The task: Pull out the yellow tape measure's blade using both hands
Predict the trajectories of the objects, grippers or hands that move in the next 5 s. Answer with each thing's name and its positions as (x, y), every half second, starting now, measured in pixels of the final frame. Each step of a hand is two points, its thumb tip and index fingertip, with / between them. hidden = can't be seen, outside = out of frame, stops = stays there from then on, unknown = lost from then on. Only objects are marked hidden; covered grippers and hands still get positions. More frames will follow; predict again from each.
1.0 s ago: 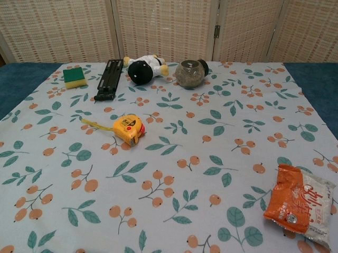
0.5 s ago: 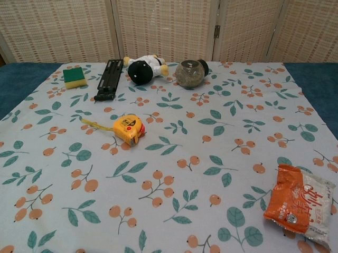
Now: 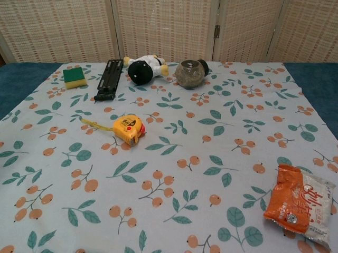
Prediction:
yellow tape measure: (128, 129) (128, 129) (128, 129) (128, 129) (128, 129) (127, 125) (123, 105) (126, 79) (145, 72) (154, 69) (159, 68)
left robot hand: outside (59, 119)/(90, 84) (101, 130)/(130, 101) (111, 137)/(138, 113) (118, 137)/(140, 118) (120, 134)/(139, 115) (119, 116)/(133, 94) (124, 90)/(132, 64) (143, 83)/(148, 57) (153, 79)/(154, 54) (158, 77)/(158, 53)
right robot hand: outside outside outside outside outside outside outside (277, 70)/(260, 5) (206, 62)/(200, 1) (181, 65)/(181, 8) (177, 69)/(174, 13)

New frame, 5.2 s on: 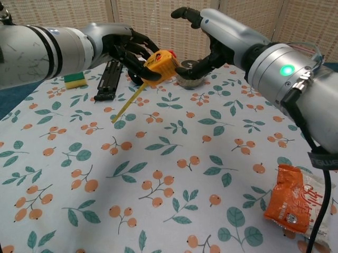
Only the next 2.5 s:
yellow tape measure: (161, 67) (163, 69) (158, 69) (156, 68) (147, 69) (118, 80)
left robot hand: (160, 76)/(160, 52) (163, 78)/(162, 53) (157, 79)/(157, 54) (156, 76)/(155, 52) (146, 78)/(146, 54) (116, 90)/(118, 66)
right robot hand: (176, 70)/(172, 15) (171, 71)/(168, 16) (180, 61)/(180, 8) (180, 57)/(178, 37) (188, 49)/(189, 44) (226, 24)/(228, 17)

